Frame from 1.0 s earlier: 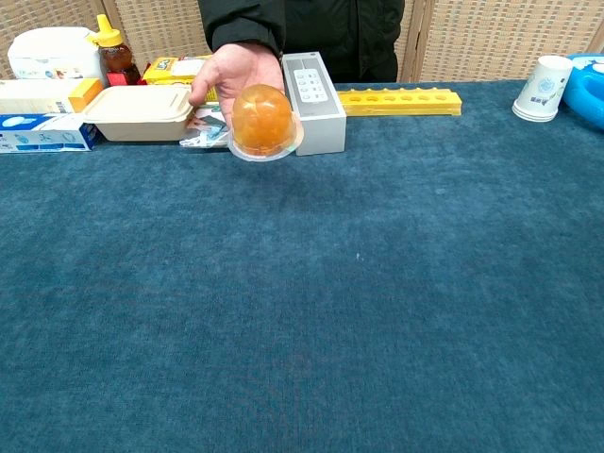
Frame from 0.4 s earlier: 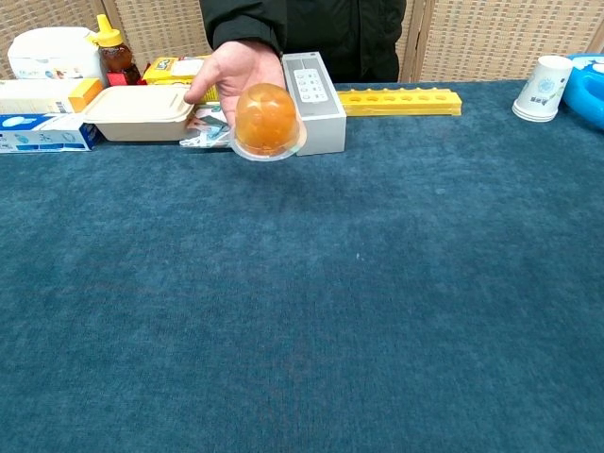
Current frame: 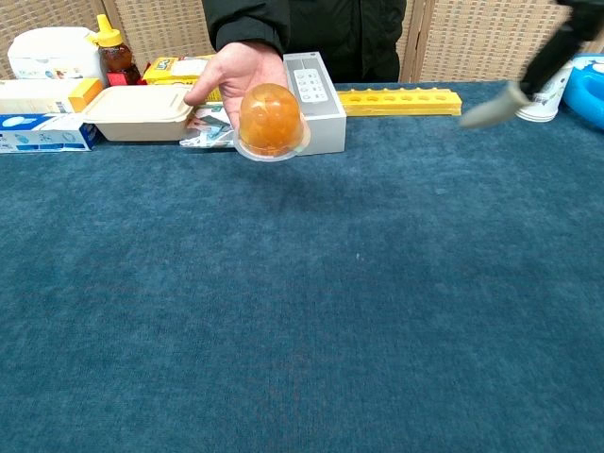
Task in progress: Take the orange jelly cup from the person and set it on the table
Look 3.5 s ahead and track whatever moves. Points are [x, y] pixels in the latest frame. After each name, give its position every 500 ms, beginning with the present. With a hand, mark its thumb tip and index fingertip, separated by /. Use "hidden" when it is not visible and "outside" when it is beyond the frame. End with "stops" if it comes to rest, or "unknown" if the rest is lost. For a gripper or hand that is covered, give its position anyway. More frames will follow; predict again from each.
orange jelly cup: [271, 123] [275, 120] [277, 119] [295, 99] [353, 98] [439, 153] [441, 203] [441, 203]
human hand: [188, 101]/[257, 142] [190, 100]/[261, 140] [192, 97]/[264, 138] [196, 96]/[270, 131] [191, 87]/[265, 121] [174, 82]/[243, 118] [172, 80]/[243, 117] [169, 78]/[240, 116]
five-fingered robot hand: [462, 123]/[467, 0] [326, 137]/[270, 37] [300, 145]/[265, 84] [306, 113]/[283, 65] [368, 112]/[341, 64] [456, 164]/[429, 122] [470, 195]/[425, 108] outside

